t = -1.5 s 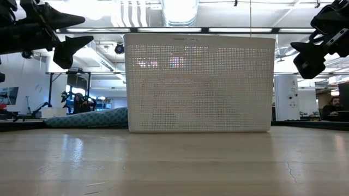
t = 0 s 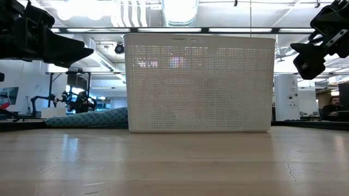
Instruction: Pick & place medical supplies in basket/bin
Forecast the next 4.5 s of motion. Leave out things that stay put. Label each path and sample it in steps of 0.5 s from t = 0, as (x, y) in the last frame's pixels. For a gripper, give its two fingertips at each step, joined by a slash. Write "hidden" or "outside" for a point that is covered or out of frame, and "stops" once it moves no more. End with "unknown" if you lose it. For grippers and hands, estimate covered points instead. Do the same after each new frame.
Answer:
robot's left gripper: (89, 51)/(82, 45) (90, 54)/(83, 49) (91, 64)/(84, 60) (92, 74)/(84, 72) (91, 82)/(84, 81) (91, 86)/(83, 85) stops
robot's right gripper: (313, 23)/(292, 46) (313, 23)/(292, 46) (305, 24)/(286, 46) (289, 37)/(275, 49) (285, 39)/(273, 49) stops

